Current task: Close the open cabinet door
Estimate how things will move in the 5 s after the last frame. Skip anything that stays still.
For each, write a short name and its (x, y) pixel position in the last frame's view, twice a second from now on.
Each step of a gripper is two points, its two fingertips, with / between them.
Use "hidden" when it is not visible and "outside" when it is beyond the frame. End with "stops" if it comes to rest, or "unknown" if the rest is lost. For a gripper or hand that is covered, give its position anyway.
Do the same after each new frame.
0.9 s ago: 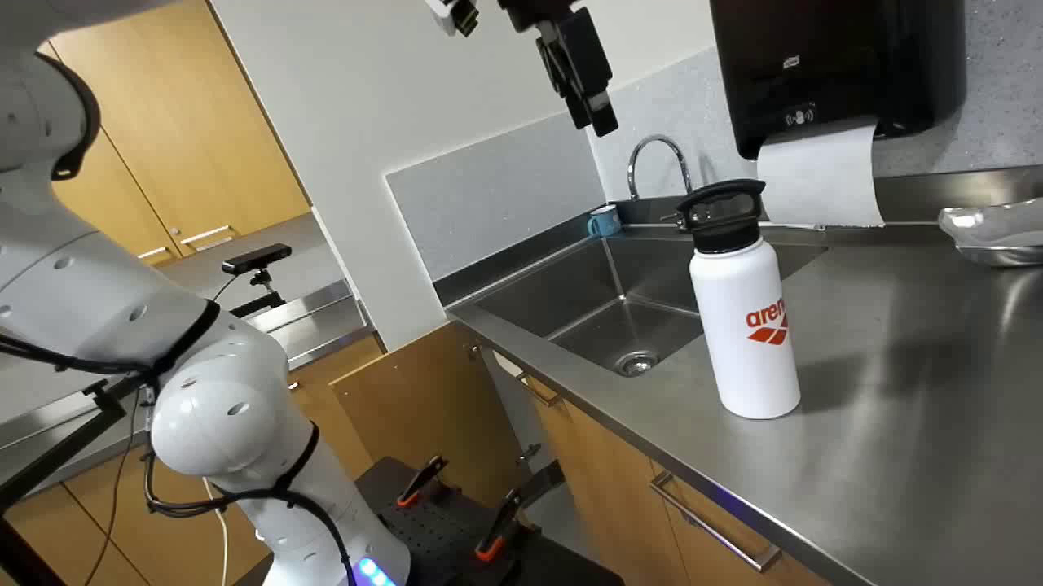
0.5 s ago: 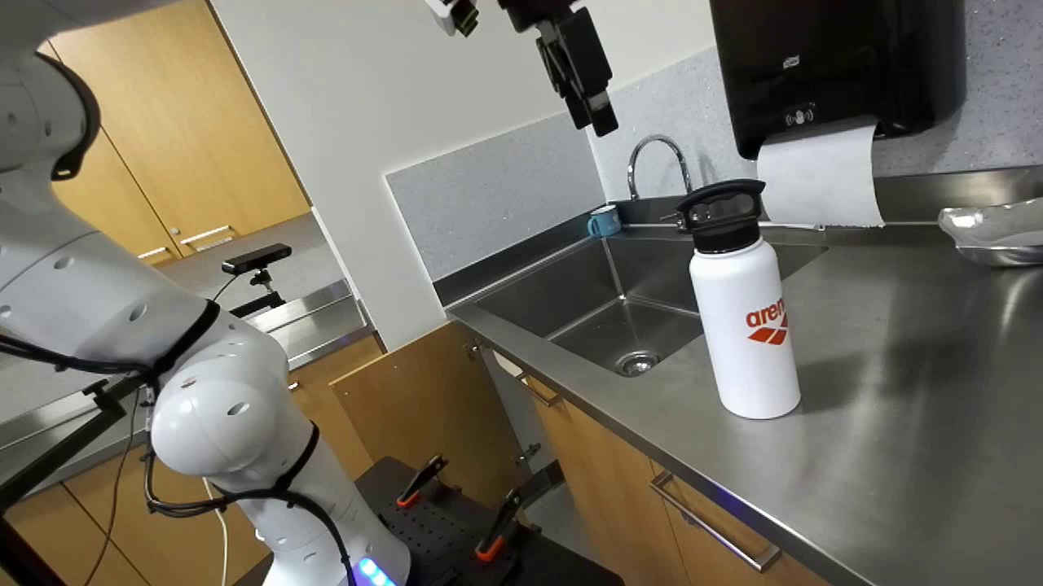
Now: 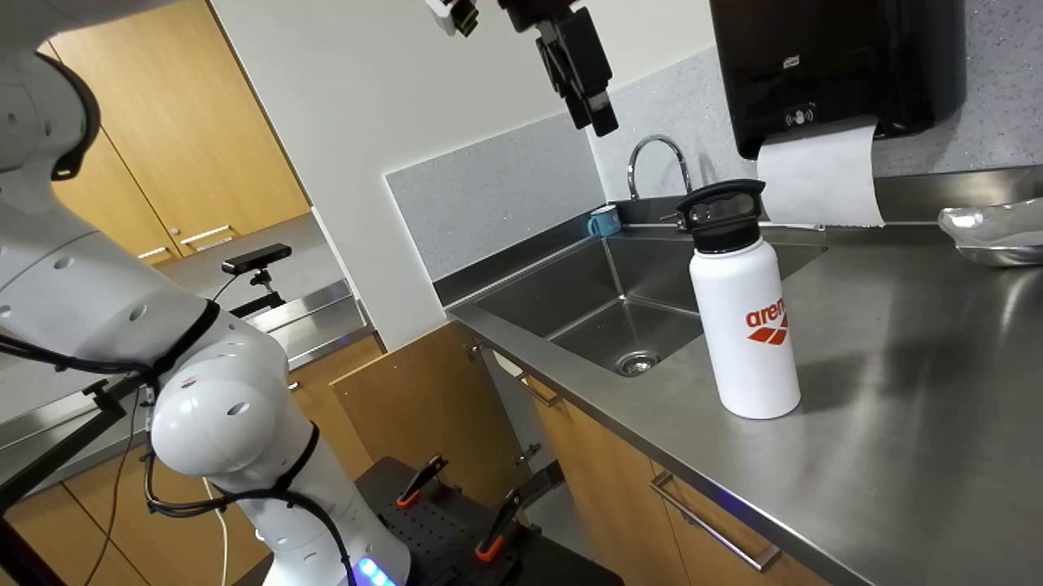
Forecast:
gripper: (610, 129)/(587, 124) (607, 129)/(582, 124) (549, 157)/(515, 156) (471, 228)/(434, 226) (449, 248)/(410, 246) (438, 255)/(397, 254) (411, 303)/(372, 307) (400, 327)/(366, 335) (397, 331)/(365, 338) (392, 335)/(362, 344) (375, 345)/(363, 350)

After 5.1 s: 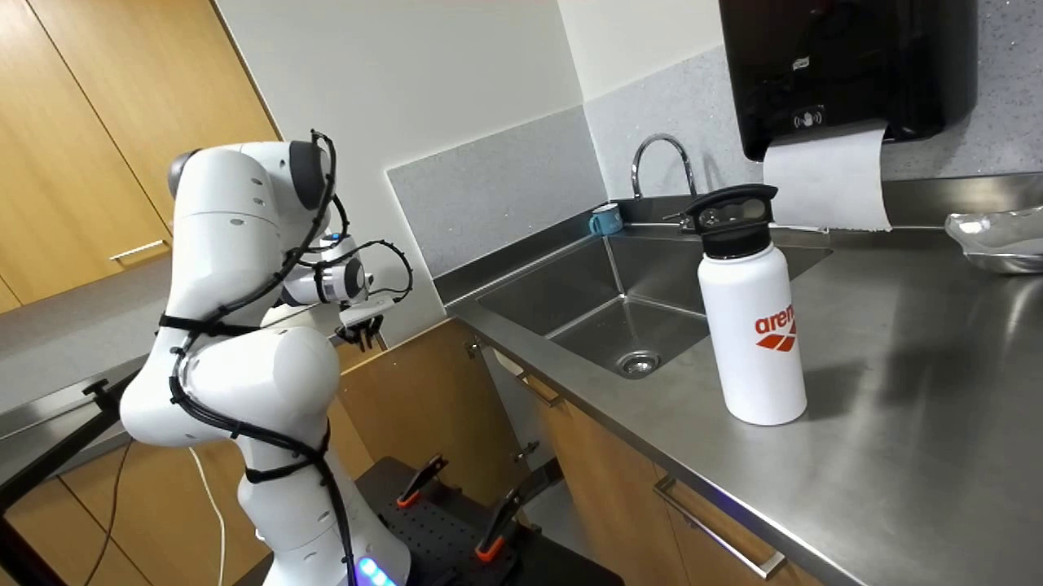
wooden cabinet door: (432, 426) (432, 426) (432, 426) (432, 426) (432, 426) (435, 428) (445, 431) (464, 433) (487, 433) (506, 430) (517, 423)
gripper: (371, 346)/(364, 349) (356, 350)/(356, 350) (356, 358)/(356, 359) (356, 367)/(356, 367) (362, 371)/(362, 371) (375, 376)/(375, 376) (395, 377)/(395, 377) (425, 373)/(425, 373) (452, 370)/(452, 371) (481, 367)/(480, 367) (486, 358)/(485, 358)

